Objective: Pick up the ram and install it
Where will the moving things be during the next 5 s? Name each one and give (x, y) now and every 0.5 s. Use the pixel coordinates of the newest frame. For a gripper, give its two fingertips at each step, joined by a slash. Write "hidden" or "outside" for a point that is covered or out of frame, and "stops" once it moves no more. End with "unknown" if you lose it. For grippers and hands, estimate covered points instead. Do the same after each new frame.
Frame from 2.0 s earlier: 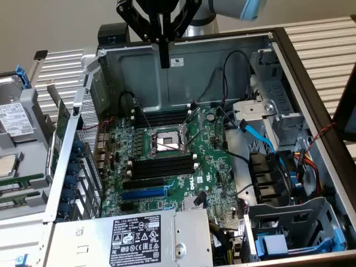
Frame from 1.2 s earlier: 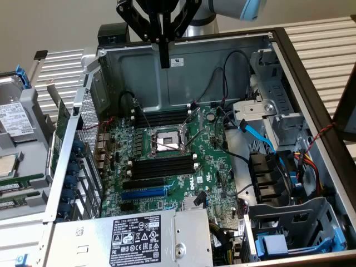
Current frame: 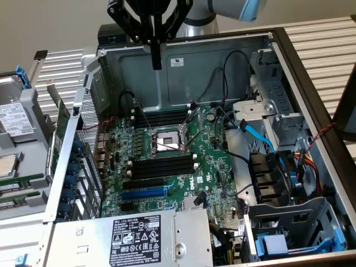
black two-finger gripper: (155, 70)/(159, 70) (144, 74)/(148, 73) (131, 77)/(135, 77) (118, 82)/(122, 81) (104, 86)/(108, 86) (90, 91)/(94, 90) (76, 95)/(80, 94) (62, 100)/(66, 98) (48, 104)/(52, 103) (34, 109)/(38, 107) (18, 113)/(23, 112)

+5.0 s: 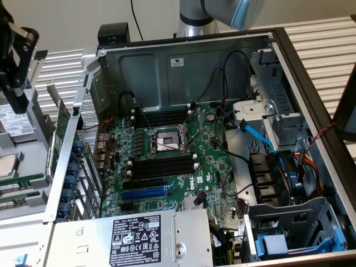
black two-finger gripper: (18, 113)/(23, 112) (5, 116)/(8, 115) outside outside outside outside outside outside outside outside outside

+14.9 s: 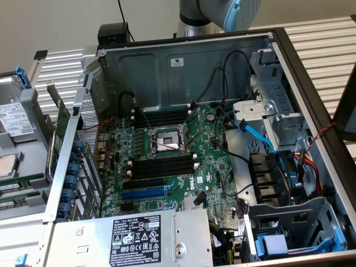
black two-finger gripper: outside outside outside outside outside outside (0, 181)/(4, 163) (1, 185)/(6, 167) (3, 189)/(8, 171) (6, 193)/(11, 175) (9, 197)/(13, 178)

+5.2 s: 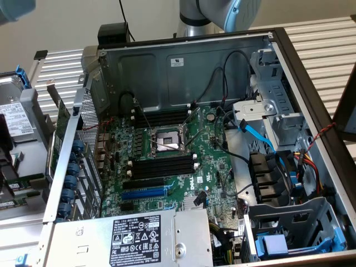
green RAM stick: (16, 201) (16, 201) (16, 201) (16, 201) (15, 199) (14, 195) (10, 187) (9, 178) (9, 167) (9, 157) (9, 146)
black two-finger gripper: (10, 198)/(14, 180) (12, 201)/(16, 183) (15, 203)/(18, 190) (18, 204)/(19, 197) (18, 200)/(18, 197) (16, 197)/(16, 194) (10, 189)/(11, 186) (8, 180)/(9, 177) (7, 169)/(8, 166) (6, 158)/(7, 156) (6, 148)/(7, 145)

